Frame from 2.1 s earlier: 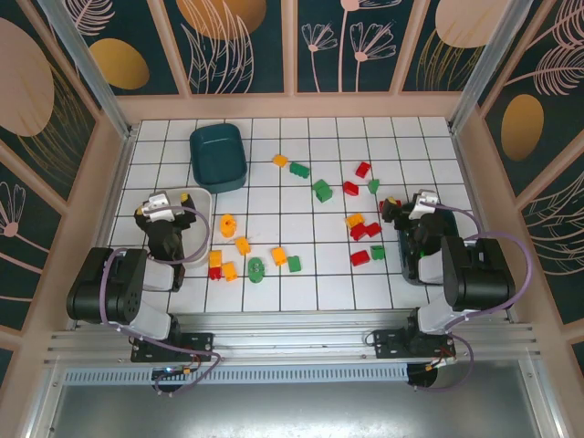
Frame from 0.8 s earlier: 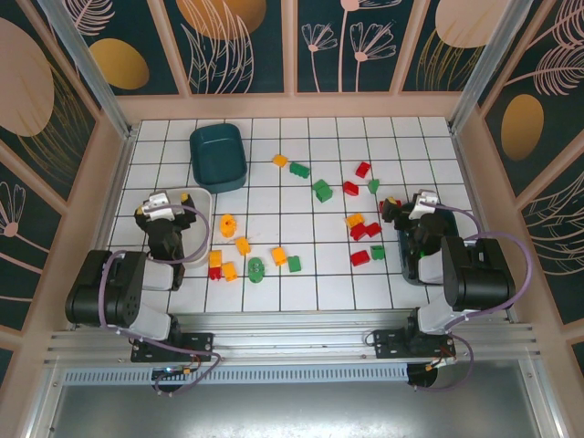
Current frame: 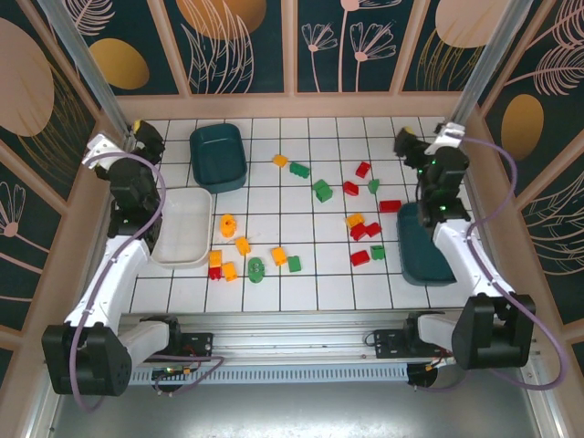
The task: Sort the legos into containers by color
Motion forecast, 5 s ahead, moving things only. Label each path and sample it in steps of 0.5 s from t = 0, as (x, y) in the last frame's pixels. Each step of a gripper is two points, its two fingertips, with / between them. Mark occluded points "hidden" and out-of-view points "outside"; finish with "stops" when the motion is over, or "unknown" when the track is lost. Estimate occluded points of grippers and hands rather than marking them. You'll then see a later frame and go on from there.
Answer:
teal container: (429, 244) (429, 244) (426, 242) (416, 236) (407, 228) (394, 213) (370, 183) (338, 139) (321, 128) (297, 135) (286, 154)
orange square brick: (280, 161) (280, 161) (280, 161) (280, 161) (280, 161) (280, 161) (280, 161) (280, 161) (280, 161) (270, 167) (255, 176)
long green brick: (299, 170) (299, 170) (299, 170) (299, 170) (299, 170) (299, 170) (299, 170) (299, 170) (299, 170) (297, 177) (299, 197)
green studded brick: (378, 253) (378, 253) (378, 253) (373, 249) (364, 244) (358, 244) stops
robot's left gripper: (109, 150)/(137, 125) (174, 142)/(192, 133) (185, 166)/(202, 157) (185, 165)/(201, 156) (184, 164)/(200, 156) (184, 164)/(200, 155) (185, 165)/(200, 157) (188, 169)/(197, 164) (194, 163)/(195, 162) (198, 154)/(198, 154) (205, 153)/(205, 152)
robot's right gripper: (406, 130)/(434, 139) (438, 188)/(461, 202) (443, 215)/(461, 230) (443, 221)/(453, 229) (441, 221)/(443, 223) (435, 210)/(436, 211) (402, 170)/(404, 170) (374, 124)/(376, 125) (355, 114)/(356, 114) (329, 118)/(330, 118) (311, 145)/(313, 145)

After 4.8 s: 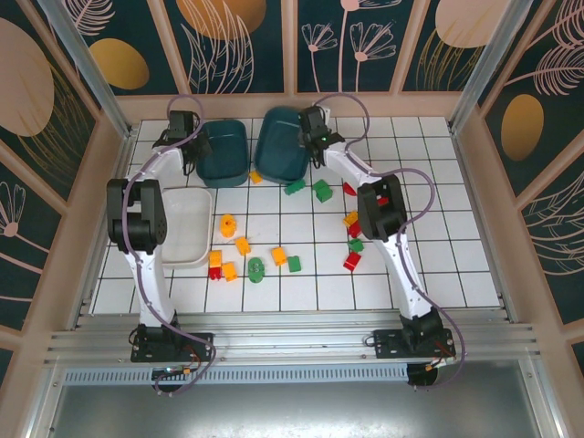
teal container: (223, 153) (223, 153) (222, 151) (222, 150) (239, 139) (250, 154) (259, 162) stops
teal container: (283, 145) (290, 167) (300, 164) (309, 162) (314, 164) (322, 137) (319, 149) (320, 161) (318, 165) stops
orange square brick: (255, 176) (255, 177) (256, 177) (257, 177) (257, 177) (262, 195) (265, 203) stops
long green brick: (295, 187) (306, 211) stops
green square brick: (319, 186) (319, 186) hidden hidden hidden (330, 186) (333, 193) (337, 202) stops
green cube brick: (324, 193) (324, 193) (330, 194) (336, 194) (336, 194) (336, 194) (339, 199) (345, 206) stops
robot's left gripper: (201, 148)/(201, 148) (206, 157)/(207, 157) (188, 148)/(202, 144) (195, 155)/(197, 155) (209, 143)/(211, 143) (227, 160)/(229, 160) (230, 162)/(232, 162) (237, 164)/(240, 164) (221, 159)/(243, 155) (191, 214)/(213, 208) (199, 211)/(200, 211)
robot's right gripper: (313, 133)/(314, 133) (317, 148)/(319, 148) (336, 137)/(338, 138) (338, 142)/(339, 142) (341, 147)/(343, 147) (358, 115)/(359, 116) (340, 130)/(341, 130) (344, 144)/(346, 144) (335, 142)/(344, 144) (349, 134)/(363, 138) (358, 181)/(370, 184)

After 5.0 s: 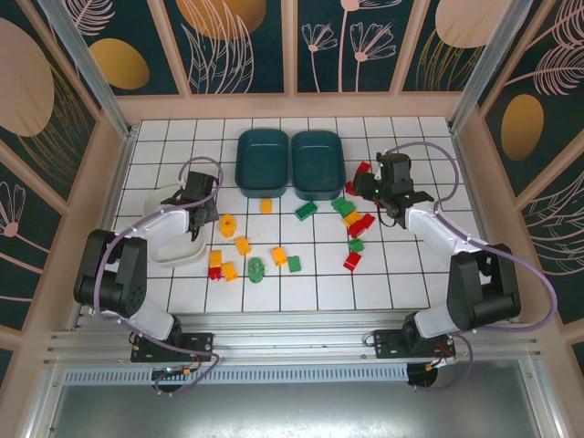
white container: (175, 225) (190, 163) (208, 160) stops
green cube brick: (346, 208) (346, 208) (346, 208) hidden hidden hidden hidden hidden (320, 164) stops
robot's left gripper: (199, 212)/(200, 212) (214, 152)/(214, 152) (231, 151)/(234, 151) (220, 140)/(241, 138) (196, 188)/(222, 178) (198, 207)/(223, 196) (215, 222)/(235, 213) (219, 226)/(241, 217) (253, 236)/(274, 233) (257, 236)/(279, 234) (247, 235)/(270, 234)
robot's right gripper: (358, 181)/(370, 184) (357, 194)/(373, 197) (353, 202)/(369, 204) (342, 203)/(360, 202) (338, 205)/(351, 203) (337, 205)/(348, 204) (328, 168)/(339, 166) (319, 159)/(336, 157) (350, 214)/(369, 217) (348, 227)/(366, 229) (350, 225)/(363, 225)

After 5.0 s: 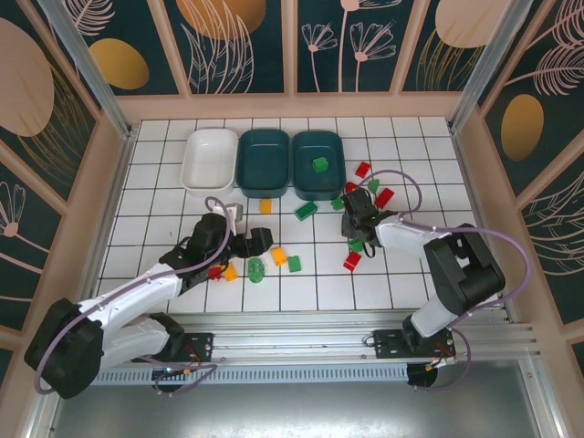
orange rounded piece with hole: hidden (228, 225) hidden hidden (228, 225) hidden hidden (214, 160) (224, 167) stops
robot's left gripper: (246, 235)/(270, 234) (205, 227)/(233, 217) (206, 223)/(231, 213) (204, 231)/(232, 221) (220, 223)/(236, 218) (221, 221)/(230, 218) (213, 169)/(223, 166) (207, 159)/(216, 154) (188, 156)/(212, 140) (187, 232)/(207, 216) (178, 239)/(198, 220)
robot's right gripper: (350, 225)/(363, 225) (294, 182)/(308, 181) (257, 162)/(273, 159) (273, 165)/(293, 161) (312, 216)/(331, 214) (319, 209)/(338, 207) (324, 211)/(344, 209) (338, 216)/(357, 217) (298, 234)/(317, 229) (270, 252)/(285, 245) (261, 230)/(270, 226)

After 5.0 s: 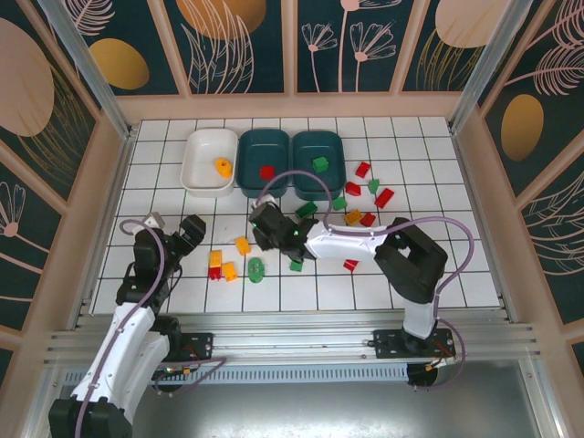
green oval piece: (256, 269) (256, 269) (256, 269) (256, 269) (256, 269) hidden hidden hidden hidden (329, 171) (329, 171)
robot's left gripper: (178, 239)/(198, 220) (185, 257)/(204, 238) (189, 251)/(209, 232) (192, 239)/(211, 222) (201, 247)/(217, 231) (201, 248)/(216, 233) (202, 251)/(217, 235) (215, 255)/(231, 241) (228, 244)/(250, 233) (223, 239)/(246, 230) (233, 242)/(254, 238)
robot's right gripper: (262, 231)/(271, 227) (223, 159)/(232, 156) (212, 165)/(227, 159) (242, 184)/(258, 177) (240, 271)/(259, 255) (243, 266)/(263, 252) (266, 261)/(275, 256) (304, 184)/(315, 183) (314, 160)/(333, 159) (320, 190)/(341, 188) (334, 216)/(354, 215)

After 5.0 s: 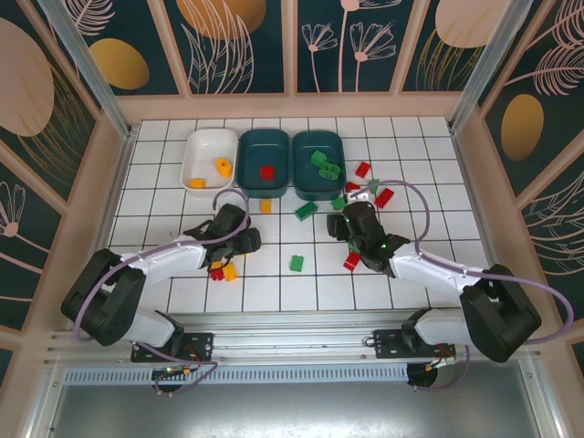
orange brick: (243, 245) hidden hidden (214, 183) stops
large orange brick: (215, 259) (215, 259) (215, 259) (215, 259) hidden (215, 259) (215, 259) (213, 223) (209, 178) (209, 156) (210, 149)
robot's left gripper: (233, 242)/(253, 238) (239, 226)/(245, 225) (198, 154)/(205, 150) (192, 163)/(217, 149) (212, 252)/(236, 245) (207, 251)/(228, 245) (209, 255)/(225, 251) (213, 246)/(222, 244) (198, 152)/(206, 149) (199, 151)/(218, 143) (180, 190)/(204, 172)
robot's right gripper: (334, 216)/(354, 215) (338, 217)/(357, 216) (338, 216)/(357, 216) (338, 216)/(357, 216) (335, 219)/(354, 218) (334, 222)/(353, 221) (334, 222)/(353, 221) (333, 222)/(352, 221) (332, 223)/(350, 222) (328, 224)/(347, 222) (272, 212)/(293, 208)

